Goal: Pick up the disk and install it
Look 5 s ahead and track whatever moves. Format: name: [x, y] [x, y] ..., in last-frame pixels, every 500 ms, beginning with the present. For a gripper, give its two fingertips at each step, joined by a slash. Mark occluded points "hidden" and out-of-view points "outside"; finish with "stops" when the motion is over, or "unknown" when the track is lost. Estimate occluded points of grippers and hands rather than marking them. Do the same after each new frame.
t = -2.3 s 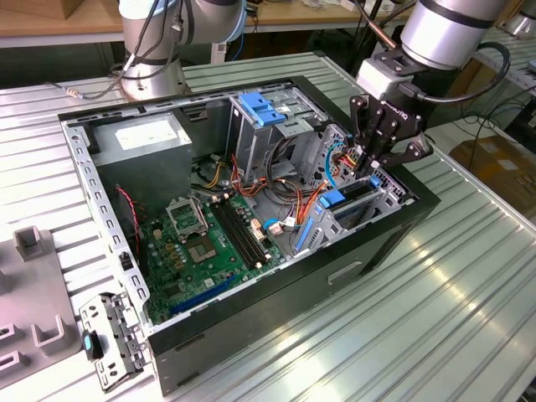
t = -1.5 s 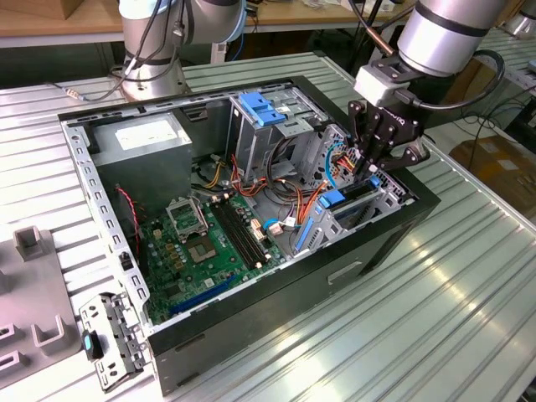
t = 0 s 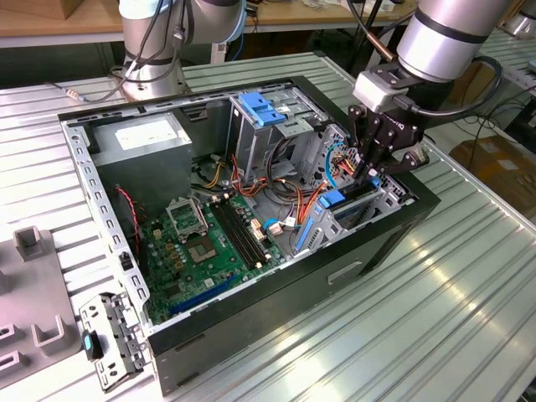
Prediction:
gripper: [360, 176]/[363, 179] [359, 178]/[362, 181] [358, 179]/[361, 182] [359, 173]/[365, 180] [360, 172]/[366, 178] [363, 174]/[363, 175] [363, 174]/[364, 174] [363, 174]/[364, 174] [363, 174]/[363, 174] [360, 175]/[361, 175] [368, 162]/[368, 162]

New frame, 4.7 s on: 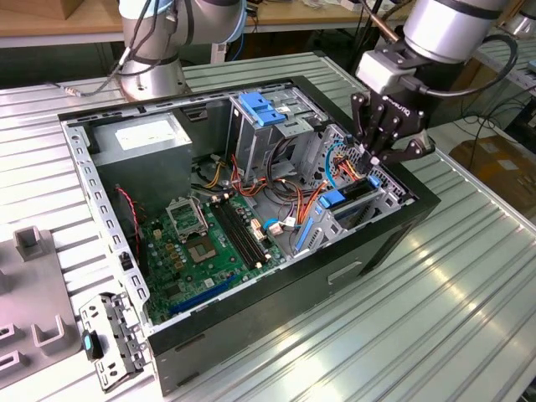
gripper: [362, 171]/[363, 172] [370, 157]/[370, 158] [370, 148]/[371, 148] [365, 141]/[365, 141] [356, 134]/[356, 134] [351, 133]/[351, 133] [354, 138]/[354, 139] [348, 136]/[356, 141] [347, 132]/[358, 138] [344, 131]/[354, 137] [343, 136]/[354, 142]

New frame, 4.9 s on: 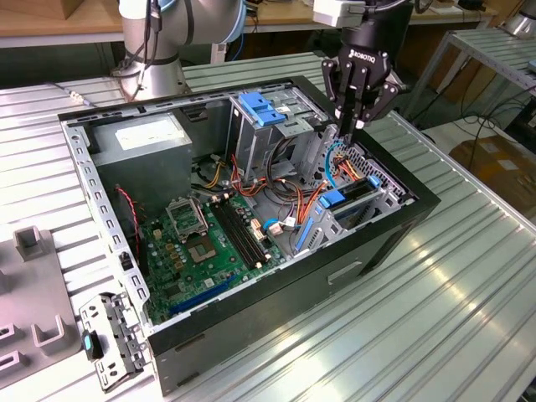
blue SATA data cable plug: [347, 140] [347, 145] [347, 149] [347, 150] [346, 151] [347, 153] [348, 156] [349, 160] [346, 167] stops
gripper: [343, 135]/[354, 140] [343, 139]/[353, 144] [347, 142]/[350, 144] [347, 143]/[350, 145] [344, 143]/[354, 148] [348, 145]/[351, 147] [351, 149]/[354, 151] [353, 154]/[357, 156] [351, 159]/[354, 161] [347, 164]/[350, 166] [346, 164]/[350, 166]

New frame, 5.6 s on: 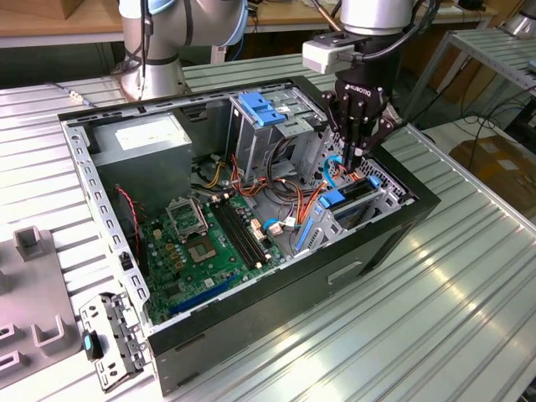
blue SATA data cable plug: [347, 171] [348, 173] [349, 176] [350, 178] [350, 180] [349, 180] [348, 181] stops
gripper: [350, 163]/[354, 165] [352, 166]/[355, 169] [354, 171]/[357, 173] [354, 173]/[358, 175] [355, 175]/[358, 178] [354, 176]/[357, 179] [352, 175]/[355, 178] [351, 174]/[354, 177] [353, 177]/[356, 180] stops

